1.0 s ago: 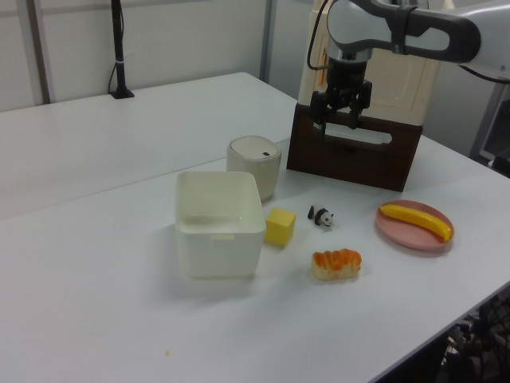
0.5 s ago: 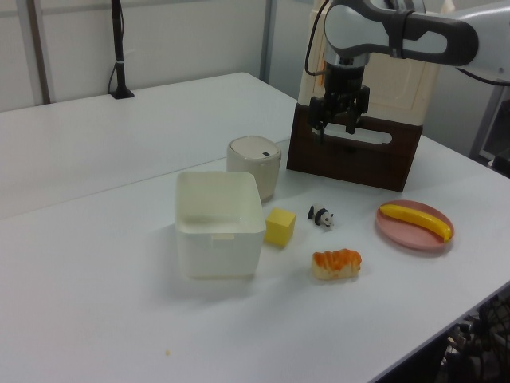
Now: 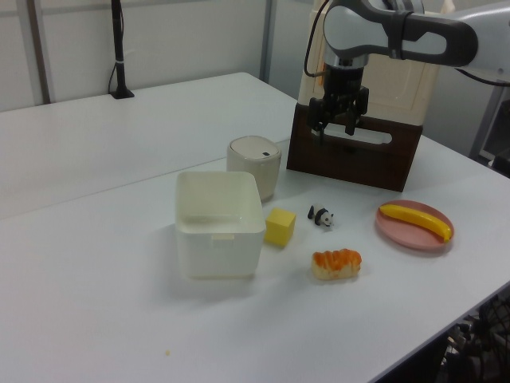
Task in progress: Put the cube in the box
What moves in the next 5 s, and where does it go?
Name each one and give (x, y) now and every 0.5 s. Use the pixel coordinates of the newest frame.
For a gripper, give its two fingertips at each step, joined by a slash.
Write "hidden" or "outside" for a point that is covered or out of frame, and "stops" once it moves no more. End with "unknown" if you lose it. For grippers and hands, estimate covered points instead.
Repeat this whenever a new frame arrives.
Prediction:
yellow cube: (280, 227) (280, 227) (280, 227) (280, 227) (280, 227) (280, 227) (280, 226) (283, 222) (286, 200) (265, 179) (231, 203)
gripper: (348, 134)/(319, 144) (340, 141)/(312, 151) (317, 167)/(303, 180) (310, 184)/(301, 198) (291, 206)/(282, 222) (294, 206)/(285, 222) (287, 213)/(279, 230) (287, 215)/(282, 227) (307, 184)/(302, 193) (276, 170)/(266, 175) (251, 169)/(232, 172)

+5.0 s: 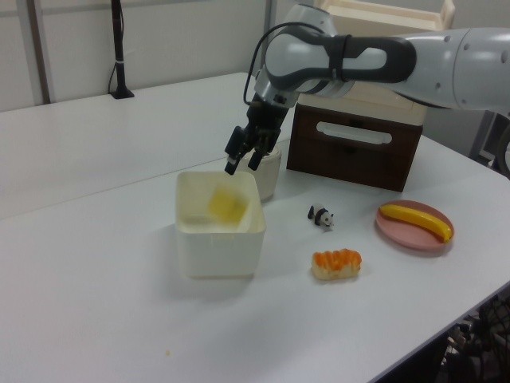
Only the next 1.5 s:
yellow cube: (228, 205) (226, 242) stops
gripper: (251, 169)/(230, 173) (252, 172)/(229, 176) (308, 155)/(281, 163) (344, 131)/(314, 138)

